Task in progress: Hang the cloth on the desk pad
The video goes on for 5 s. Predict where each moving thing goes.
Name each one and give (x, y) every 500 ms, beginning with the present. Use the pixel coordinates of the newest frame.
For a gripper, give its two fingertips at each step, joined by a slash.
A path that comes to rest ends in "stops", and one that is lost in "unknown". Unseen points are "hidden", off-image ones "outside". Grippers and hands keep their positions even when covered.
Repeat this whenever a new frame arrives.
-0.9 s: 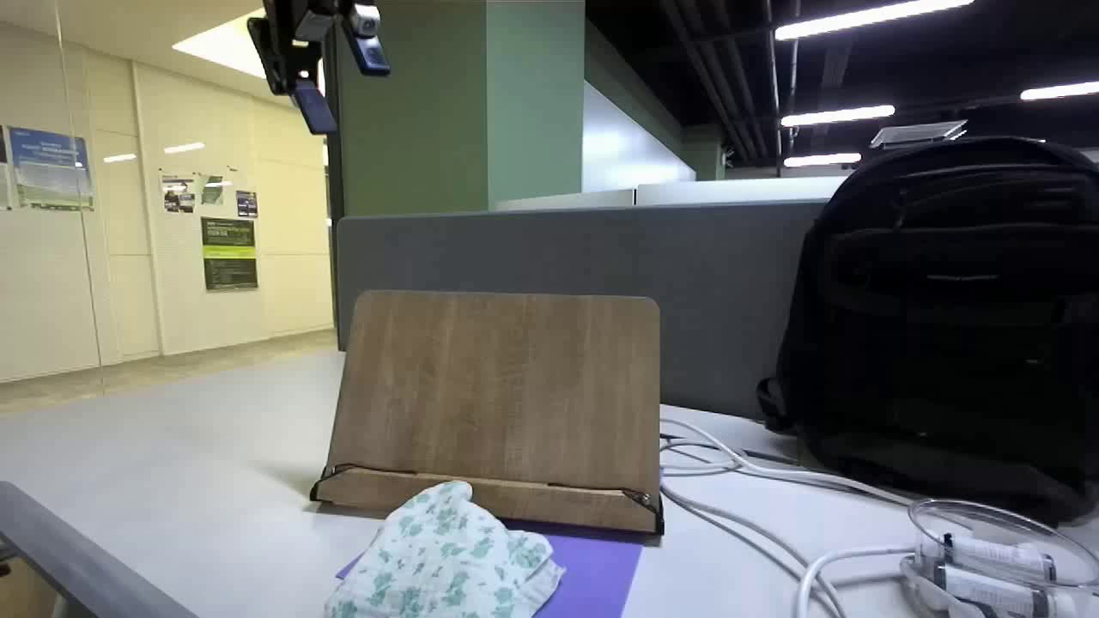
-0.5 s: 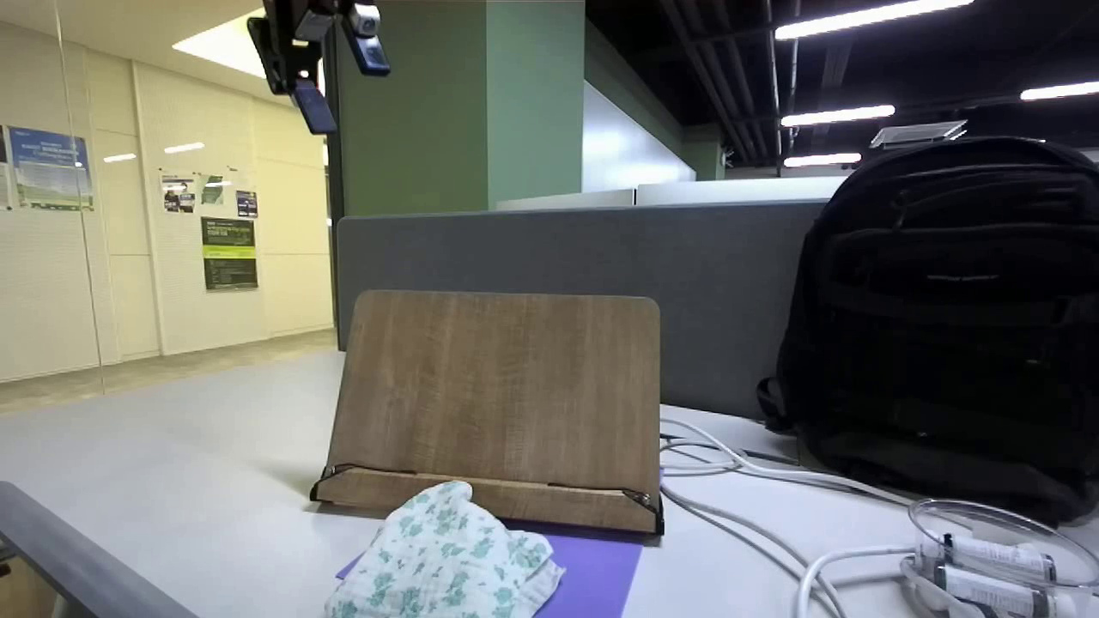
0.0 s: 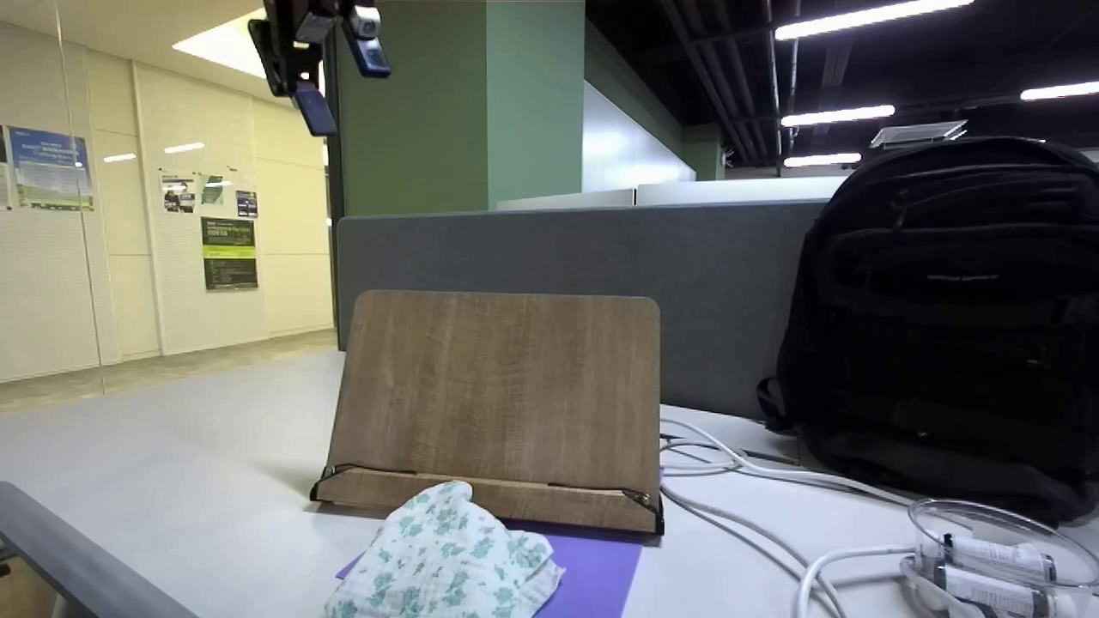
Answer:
white cloth with green floral print: (446, 563) (446, 563) (446, 563) (446, 563) (446, 563) (446, 563) (446, 563) (446, 563) (446, 563) (449, 559) (457, 527)
gripper: (376, 75)/(327, 130) (394, 190)/(340, 225) (431, 317)/(374, 324) (440, 414)/(383, 404) (434, 475)/(375, 457) (430, 481)/(370, 464) (436, 491)/(369, 480) (428, 520)/(361, 512) (431, 545)/(394, 541) (417, 544)/(416, 543) (432, 455)/(431, 455)

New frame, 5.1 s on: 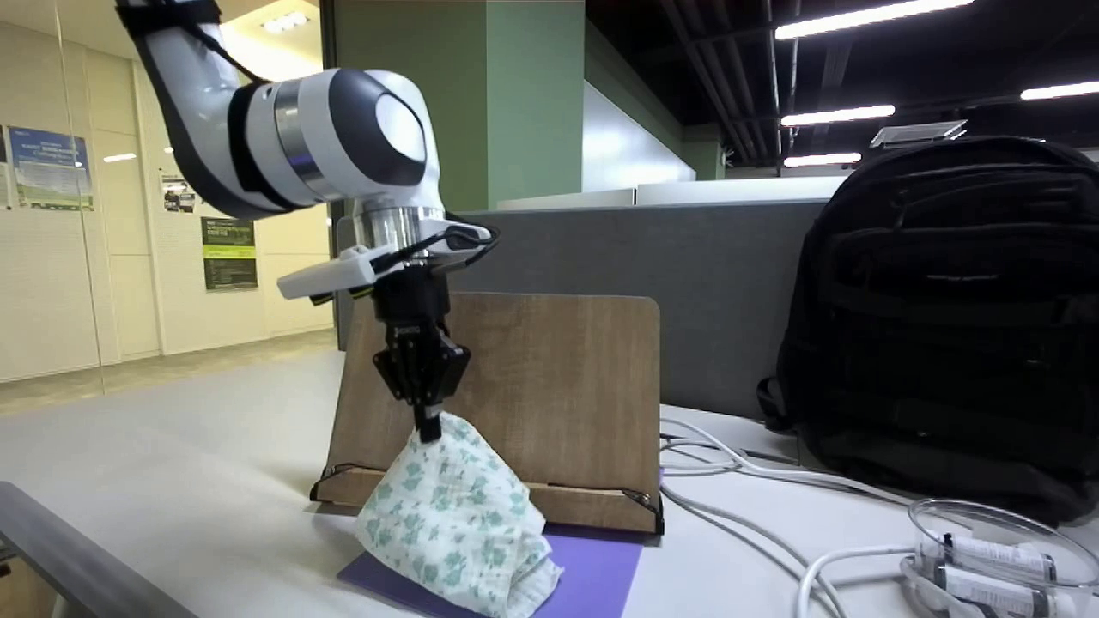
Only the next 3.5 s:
white cloth with green floral print: (459, 522) (492, 435) (497, 386) (499, 341) (499, 309) (501, 328) (516, 349) (522, 343)
gripper: (431, 441)/(431, 441) (475, 325)/(474, 325) (505, 231)/(504, 231) (505, 204)/(504, 204) (498, 205)/(498, 205) (490, 236)/(489, 236) (538, 340)/(538, 339) (539, 342)/(526, 337)

